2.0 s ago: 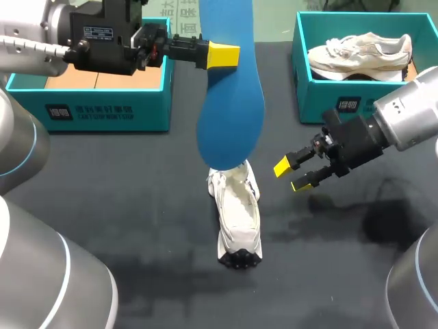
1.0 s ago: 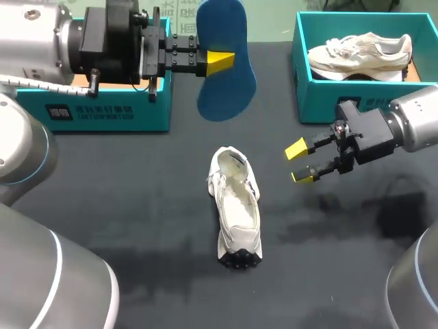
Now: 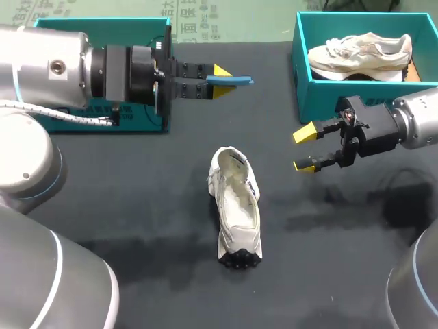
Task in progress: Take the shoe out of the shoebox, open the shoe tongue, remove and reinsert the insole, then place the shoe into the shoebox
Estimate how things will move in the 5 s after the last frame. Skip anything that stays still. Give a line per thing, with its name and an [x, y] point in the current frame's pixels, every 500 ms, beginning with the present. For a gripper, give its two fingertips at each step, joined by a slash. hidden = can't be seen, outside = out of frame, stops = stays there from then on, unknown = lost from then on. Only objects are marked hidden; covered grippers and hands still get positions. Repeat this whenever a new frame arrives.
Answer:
black and blue insole: [230, 81] [231, 90] [223, 106] [220, 121] [221, 128] [222, 133] [223, 138] [226, 140] [228, 141] stops
robot's left gripper: [237, 82]/[237, 84] [241, 91]/[241, 93] [230, 114]/[230, 116] [229, 131]/[229, 133] [229, 139]/[228, 141] [230, 153]/[230, 154] [235, 152]/[235, 153] [238, 151]/[238, 152] [240, 154]/[240, 155] [240, 157]/[240, 158] [240, 158]/[240, 159]
robot's right gripper: [295, 139]/[295, 164] [298, 140]/[297, 166] [290, 126]/[289, 154] [270, 116]/[268, 146] [266, 115]/[265, 145] [246, 110]/[247, 139] [235, 116]/[236, 140] [229, 125]/[230, 138] [229, 129]/[229, 139] [230, 132]/[230, 139] [229, 132]/[230, 140]

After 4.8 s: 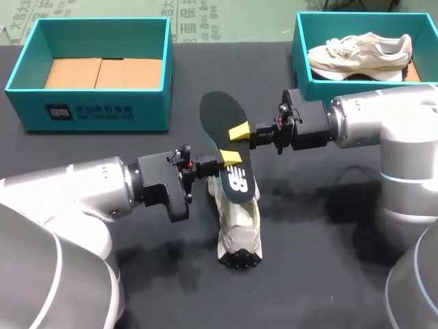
black and blue insole: [228, 145] [227, 142] [227, 147] [226, 151] [226, 156] [227, 162] stops
robot's left gripper: [240, 158]/[240, 159] [240, 159]/[240, 160] [227, 137]/[223, 158] [200, 115]/[187, 145] [196, 106]/[178, 135] [197, 94]/[172, 119] [209, 75]/[177, 101] [235, 71]/[192, 88] [253, 80]/[206, 88] [260, 93]/[213, 91] [256, 89]/[209, 92]
robot's right gripper: [230, 134]/[230, 139] [229, 135]/[229, 137] [230, 136]/[230, 138] [229, 145]/[229, 147] [227, 148]/[227, 150] [228, 154]/[228, 156] stops

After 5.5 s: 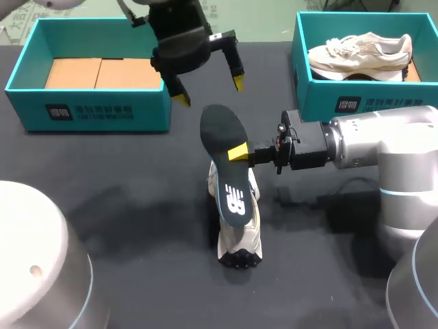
black and blue insole: [227, 163] [227, 163] [227, 163] [227, 162] [225, 161] [221, 161] [218, 162] [215, 164] [213, 163] [211, 164] [208, 165]
robot's left gripper: [236, 87]/[192, 102] [222, 85]/[186, 110] [209, 92]/[183, 123] [197, 95]/[182, 130] [195, 115]/[186, 148] [203, 118]/[200, 152] [205, 120]/[204, 152] [214, 134]/[212, 148] [215, 141]/[214, 147] [216, 142]/[215, 144] [211, 143]/[210, 145]
robot's right gripper: [229, 155]/[229, 157] [229, 154]/[229, 157] [229, 154]/[229, 157] [229, 154]/[229, 157] [226, 150]/[226, 153] [222, 152]/[222, 155] [220, 151]/[220, 154] [215, 155]/[215, 157] [215, 153]/[215, 156] [215, 152]/[215, 155] [224, 148]/[226, 168]

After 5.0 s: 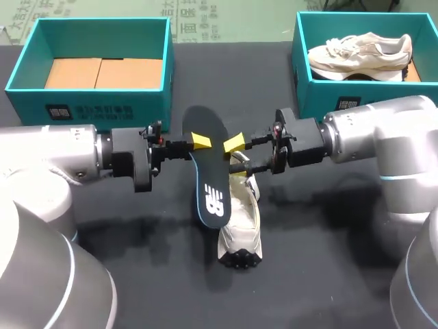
black and blue insole: [208, 165] [203, 186] [200, 205] [197, 223] [195, 241] [194, 250] [195, 249] [198, 247] [206, 244] [212, 243] [214, 237]
robot's left gripper: [211, 143]/[210, 145] [206, 162]/[205, 164] [206, 175]/[205, 177] [212, 204]/[212, 207] [213, 216]/[212, 218] [211, 228]/[211, 230] [210, 225]/[209, 227] [211, 228]/[210, 230] [220, 228]/[219, 230] [225, 228]/[225, 231] [227, 224]/[227, 227]
robot's right gripper: [224, 148]/[226, 168] [234, 151]/[240, 171] [256, 160]/[267, 170] [273, 196]/[285, 189] [273, 205]/[284, 189] [265, 230]/[277, 205] [271, 234]/[279, 203] [270, 235]/[278, 203] [271, 234]/[275, 198] stops

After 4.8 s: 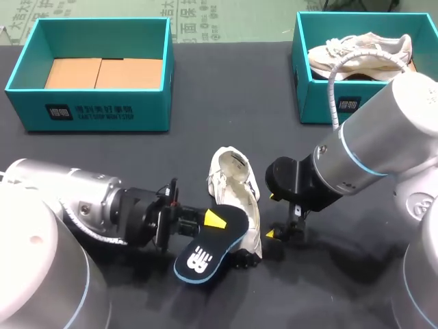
black and blue insole: [212, 243] [218, 228] [224, 226] [233, 227] [237, 224] [235, 222] [235, 219] [235, 216] [236, 214] [237, 212] [239, 210]
robot's left gripper: [225, 227]/[224, 230] [230, 220]/[230, 223] [234, 219]/[234, 222] [241, 220]/[240, 223] [245, 220]/[245, 223] [243, 219]/[243, 222] [240, 216]/[240, 219] [240, 215]/[240, 218] [240, 214]/[240, 217] [241, 211]/[241, 214] [241, 209]/[242, 211]

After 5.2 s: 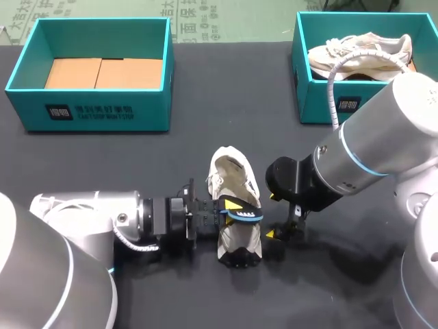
black and blue insole: [240, 209] [242, 209] [245, 213] [247, 214] [246, 212] [245, 208] [243, 210] [240, 209] [241, 207] stops
robot's left gripper: [242, 209]/[242, 211] [243, 207]/[243, 210] [243, 205]/[243, 212] [244, 204]/[245, 213] [247, 203]/[247, 212] [248, 201]/[248, 211] [247, 208]/[247, 211] [243, 211]/[243, 213] [241, 209]/[241, 211] [244, 208]/[244, 211] [247, 203]/[247, 212]

